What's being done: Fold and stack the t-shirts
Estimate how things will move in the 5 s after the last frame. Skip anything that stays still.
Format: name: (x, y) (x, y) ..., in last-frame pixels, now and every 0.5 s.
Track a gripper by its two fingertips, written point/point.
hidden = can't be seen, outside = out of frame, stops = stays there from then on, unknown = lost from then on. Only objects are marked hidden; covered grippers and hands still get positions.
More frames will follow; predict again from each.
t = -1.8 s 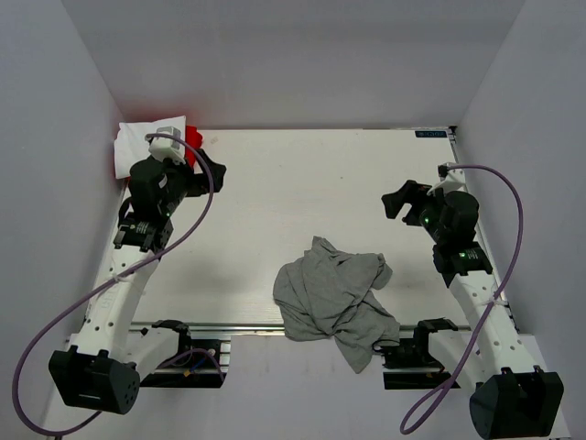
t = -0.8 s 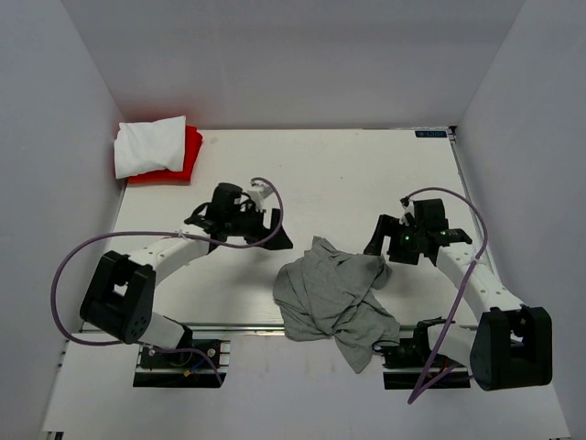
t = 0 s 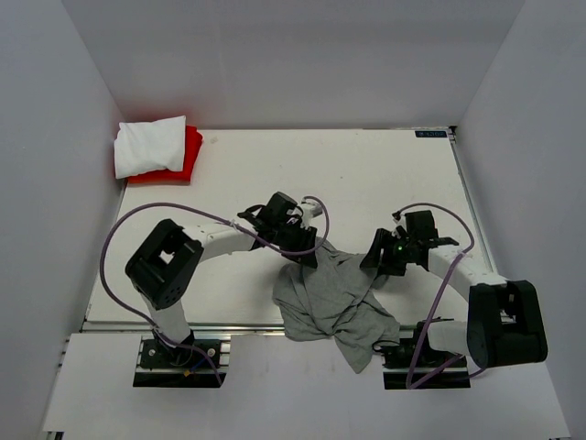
grey t-shirt: (336, 299) (335, 299) (331, 279) (323, 192) (324, 159) (336, 167) (337, 179) (329, 192) (322, 205) stops
robot's left gripper: (310, 263)/(317, 267) (314, 266)/(314, 266) (301, 216)/(301, 216) (289, 148)/(289, 148) (284, 100)/(284, 100) (276, 98)/(276, 98) (297, 104)/(297, 104) (316, 138)/(316, 138) (299, 137)/(323, 150) (273, 155)/(300, 166) (275, 237)/(297, 252)
robot's right gripper: (361, 264)/(376, 270) (366, 266)/(366, 266) (377, 229)/(377, 229) (399, 147)/(399, 147) (433, 85)/(433, 85) (464, 77)/(464, 77) (442, 79)/(442, 79) (394, 136)/(394, 136) (374, 132)/(401, 135) (377, 149)/(404, 153) (355, 220)/(378, 225)

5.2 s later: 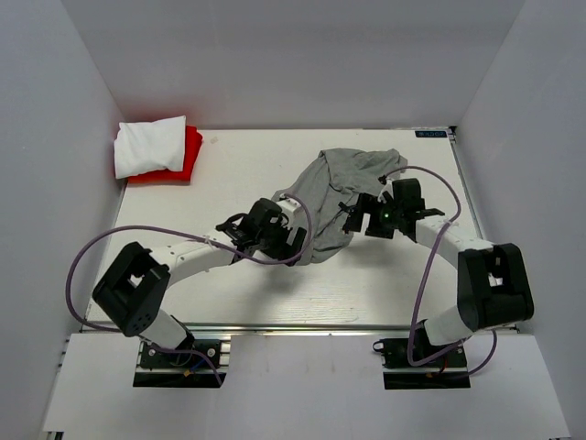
grey t-shirt: (323, 205) (323, 205) (325, 204) (316, 203) (316, 204) (349, 207) (347, 217) (337, 229) (334, 233) (332, 228) (331, 227)
robot's left gripper: (277, 243)/(300, 257) (280, 252)/(291, 258) (286, 239)/(286, 239) (249, 184)/(249, 184) (193, 146)/(193, 146) (177, 124)/(177, 124) (170, 138)/(170, 138) (266, 137)/(266, 137) (263, 148)/(286, 157) (256, 141)/(282, 147) (237, 166)/(262, 170)
robot's right gripper: (344, 227)/(365, 232) (332, 232)/(351, 237) (341, 238)/(341, 238) (391, 199)/(391, 199) (487, 147)/(487, 147) (571, 115)/(571, 115) outside (456, 142)/(456, 142) (427, 155)/(428, 155) (409, 148)/(436, 155) (388, 203)/(414, 212)

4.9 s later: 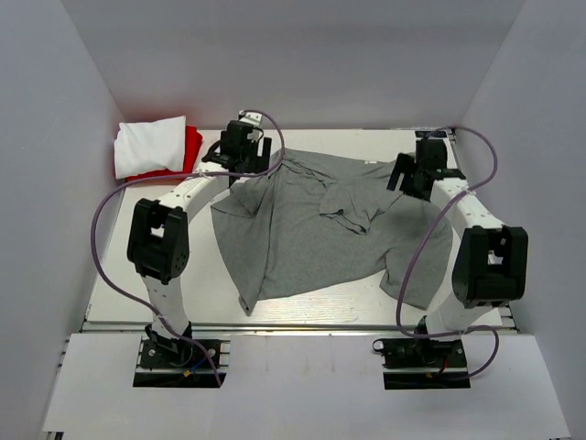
grey t-shirt: (331, 227) (331, 227) (331, 227) (329, 223) (325, 219) (325, 219) (325, 219) (325, 219) (326, 219) (330, 212) (332, 207)
robot's left gripper: (236, 160)/(263, 165) (246, 179)/(264, 182) (254, 179)/(254, 179) (242, 137)/(242, 137) (225, 136)/(248, 143) (220, 124)/(247, 127) (229, 210)/(255, 211) (228, 236)/(253, 236) (226, 240)/(251, 239) (225, 234)/(251, 234) (225, 230)/(250, 231)
robot's right gripper: (393, 187)/(419, 195) (382, 220)/(407, 228) (382, 234)/(406, 244) (385, 234)/(409, 245) (385, 234)/(410, 244) (384, 225)/(410, 233) (356, 220)/(380, 224) (358, 226)/(368, 228) (360, 202)/(360, 202) (378, 119)/(378, 119) (390, 90)/(390, 90)

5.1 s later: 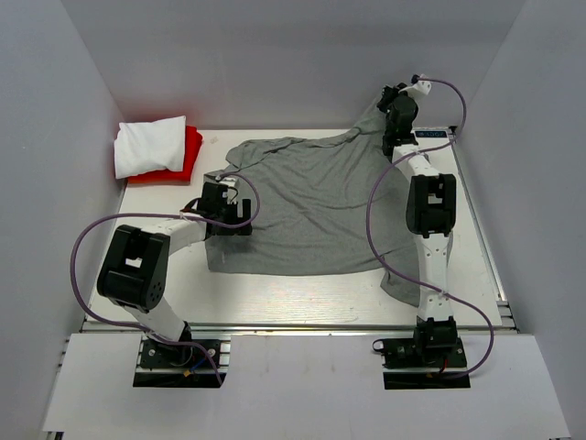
grey t-shirt: (332, 206) (332, 208) (331, 209) (331, 209) (328, 196) (329, 190) stops
robot's left gripper: (225, 230)/(250, 230) (223, 232)/(248, 233) (219, 219)/(246, 218) (225, 217)/(251, 215) (225, 191)/(250, 188) (229, 175)/(254, 174) (205, 203)/(232, 196) (200, 237)/(226, 226) (221, 231)/(221, 231) (224, 235)/(224, 235) (224, 234)/(224, 234)
robot's right gripper: (389, 88)/(389, 88) (370, 82)/(393, 83) (382, 128)/(409, 132) (383, 214)/(410, 219) (378, 202)/(403, 206) (377, 188)/(402, 189) (393, 200)/(421, 207) (397, 223)/(424, 234) (399, 230)/(427, 242) (399, 258)/(426, 272) (402, 264)/(407, 266)

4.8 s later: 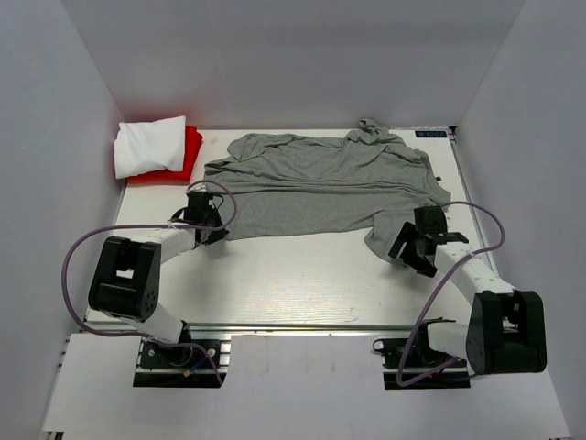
grey t-shirt: (331, 190) (329, 195) (328, 202) (328, 207) (329, 212) (327, 205) (326, 196) (327, 189) stops
robot's left gripper: (224, 235)/(224, 235) (224, 237)/(224, 237) (221, 255)/(221, 255) (216, 275)/(216, 275) (217, 258)/(217, 258) (215, 229)/(215, 229) (208, 210)/(208, 210) (209, 196)/(209, 196) (207, 197)/(207, 197) (213, 194)/(213, 194) (207, 196)/(207, 196)
robot's right gripper: (394, 257)/(418, 270) (407, 269)/(407, 269) (423, 272)/(423, 272) (436, 285)/(436, 285) (429, 268)/(429, 268) (429, 225)/(429, 225) (434, 194)/(434, 194) (442, 170)/(442, 170) (446, 162)/(446, 162) (435, 162)/(435, 162) (439, 162)/(439, 162)

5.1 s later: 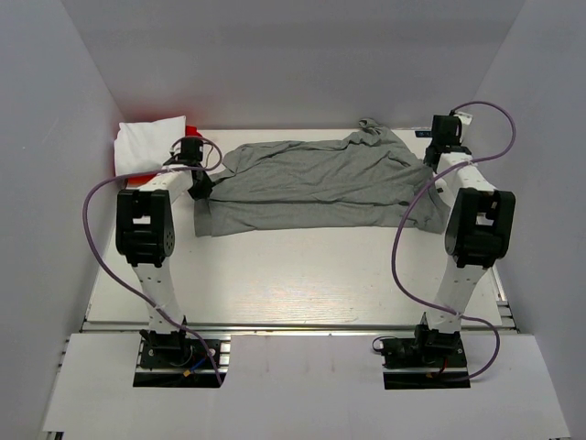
grey t-shirt: (325, 185) (324, 182) (323, 181) (323, 181) (323, 181) (325, 204) (324, 237) stops
robot's left gripper: (206, 195)/(206, 195) (205, 186)/(205, 186) (198, 187)/(220, 176) (191, 174)/(215, 163) (215, 209)/(237, 198) (212, 237)/(235, 225) (189, 271)/(215, 255) (198, 224)/(226, 218) (207, 219)/(230, 221) (200, 206)/(228, 205) (188, 214)/(215, 209)
robot's right gripper: (441, 162)/(441, 162) (448, 149)/(448, 149) (430, 150)/(434, 151) (417, 153)/(444, 161) (396, 194)/(419, 204) (401, 230)/(423, 245) (410, 257)/(434, 275) (416, 219)/(441, 235) (410, 223)/(435, 237) stops

